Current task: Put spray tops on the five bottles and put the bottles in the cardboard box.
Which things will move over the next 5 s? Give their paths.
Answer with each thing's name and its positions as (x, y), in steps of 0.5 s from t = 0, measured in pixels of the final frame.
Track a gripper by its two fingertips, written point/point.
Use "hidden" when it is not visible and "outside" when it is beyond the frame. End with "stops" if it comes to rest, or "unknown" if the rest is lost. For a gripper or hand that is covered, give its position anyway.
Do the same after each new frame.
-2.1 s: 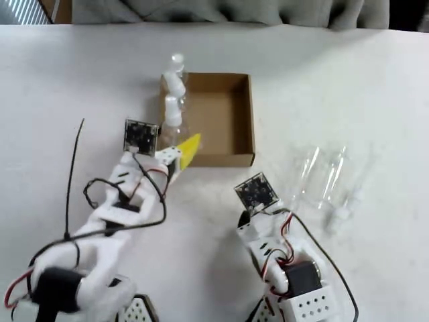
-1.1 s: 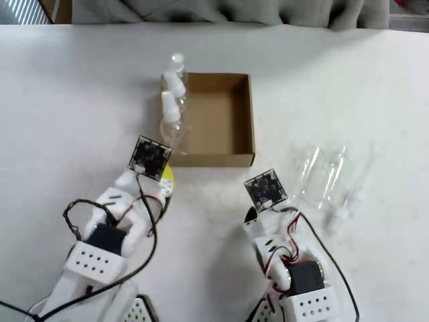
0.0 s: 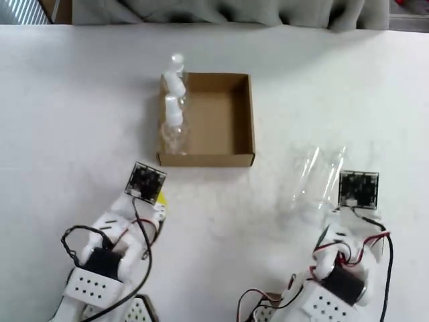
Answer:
clear plastic bottle: (301, 176) (300, 176) (299, 176) (298, 176) (295, 174) stops
left gripper: (162, 192)/(153, 188) (162, 192)/(153, 188) (162, 192)/(153, 188) (162, 192)/(153, 188) (162, 192)/(153, 188) (162, 192)/(153, 188) (151, 187)/(143, 184) (134, 180)/(125, 178) (121, 174)/(111, 174) stops
right gripper: (337, 215)/(350, 216) (336, 212)/(350, 215) (334, 209)/(351, 213) (333, 207)/(351, 212) (336, 206)/(351, 211) (338, 204)/(351, 210) (314, 211)/(323, 212) (273, 222)/(277, 216) (240, 230)/(241, 217) (243, 225)/(246, 210) (281, 216)/(292, 203)

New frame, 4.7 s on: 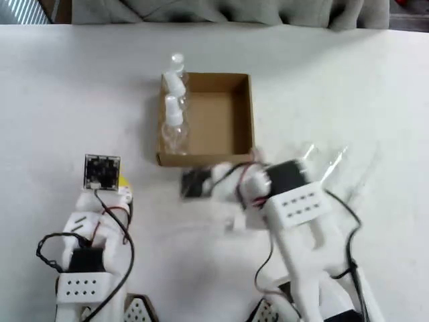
white spray top: (235, 225) (235, 225) (232, 226) (230, 228) (227, 230) (225, 232) (225, 232) (225, 232) (221, 231) (203, 223) (185, 213)
right gripper: (244, 223)/(247, 207) (306, 212)/(321, 201) (283, 219)/(296, 209) (261, 227)/(271, 217) (249, 227)/(258, 219) (244, 223)/(253, 216) (239, 223)/(249, 218) (246, 228)/(255, 223) (247, 229)/(256, 222) (226, 223)/(233, 215) (215, 219)/(223, 212)

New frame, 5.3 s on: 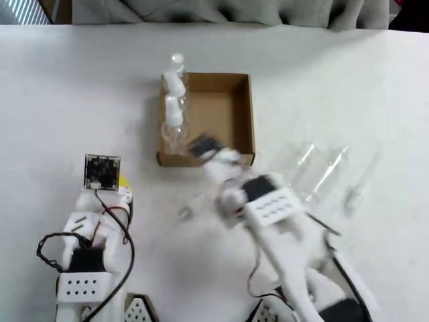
white spray top: (358, 191) hidden hidden hidden hidden hidden hidden hidden (216, 235) (220, 235) (220, 235)
right gripper: (229, 219)/(238, 212) (321, 202)/(336, 201) (341, 200)/(359, 204) (345, 196)/(362, 202) (350, 191)/(363, 196) (326, 171)/(339, 172) (256, 199)/(265, 192) (228, 224)/(234, 213) (227, 237)/(230, 224) (253, 238)/(258, 223) (250, 243)/(257, 232)

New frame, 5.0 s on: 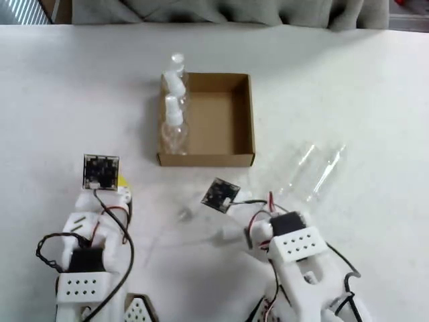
white spray top: (220, 235) (203, 226) (201, 224) (202, 224) (202, 224) hidden hidden hidden hidden hidden hidden
left gripper: (119, 174)/(110, 174) (119, 174)/(110, 174) (123, 171)/(113, 170) (131, 180)/(121, 178) (170, 215)/(163, 206) (204, 244)/(200, 223) (210, 236)/(205, 218) (212, 228)/(208, 214) (201, 220)/(196, 210) (166, 205)/(155, 198) (160, 203)/(149, 197)
right gripper: (250, 243)/(257, 232) (225, 234)/(233, 225) (241, 220)/(250, 212) (305, 227)/(316, 225) (312, 227)/(324, 225) (312, 227)/(323, 225) (311, 227)/(322, 225) (310, 227)/(322, 225) (310, 227)/(322, 225) (310, 227)/(322, 225) (313, 223)/(325, 221)

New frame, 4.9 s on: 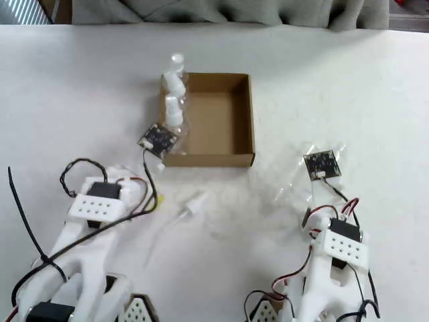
clear plastic bottle: (321, 175) (321, 175) (321, 175) (321, 175) (321, 175) (321, 175) (321, 175) (321, 175) (323, 175) (333, 177) hidden
right gripper: (310, 227)/(322, 225) (326, 207)/(339, 204) (331, 192)/(344, 190) (333, 177)/(347, 178) (336, 162)/(350, 167) (331, 161)/(347, 166) (326, 160)/(343, 166) (321, 160)/(339, 165) (319, 161)/(338, 166) (317, 159)/(342, 166) (332, 160)/(354, 162)

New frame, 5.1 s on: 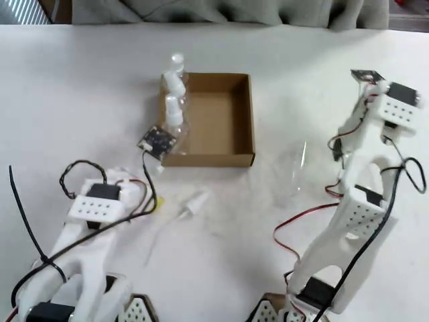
clear plastic bottle: (292, 172) (314, 179) stops
left gripper: (160, 205)/(149, 198) (160, 205)/(149, 198) (160, 205)/(149, 198) (160, 205)/(149, 198) (160, 205)/(149, 198) (160, 203)/(148, 196) (159, 200)/(147, 194) (156, 199)/(144, 192) (152, 198)/(140, 191) (147, 195)/(135, 188) (143, 198)/(132, 190)
right gripper: (336, 160)/(357, 162) (360, 192)/(380, 195) (363, 207)/(384, 205) (359, 207)/(381, 204) (360, 207)/(381, 203) (360, 209)/(381, 206) (359, 213)/(380, 211) (359, 214)/(381, 213) (360, 215)/(381, 214) (362, 214)/(383, 214) (368, 204)/(391, 207)

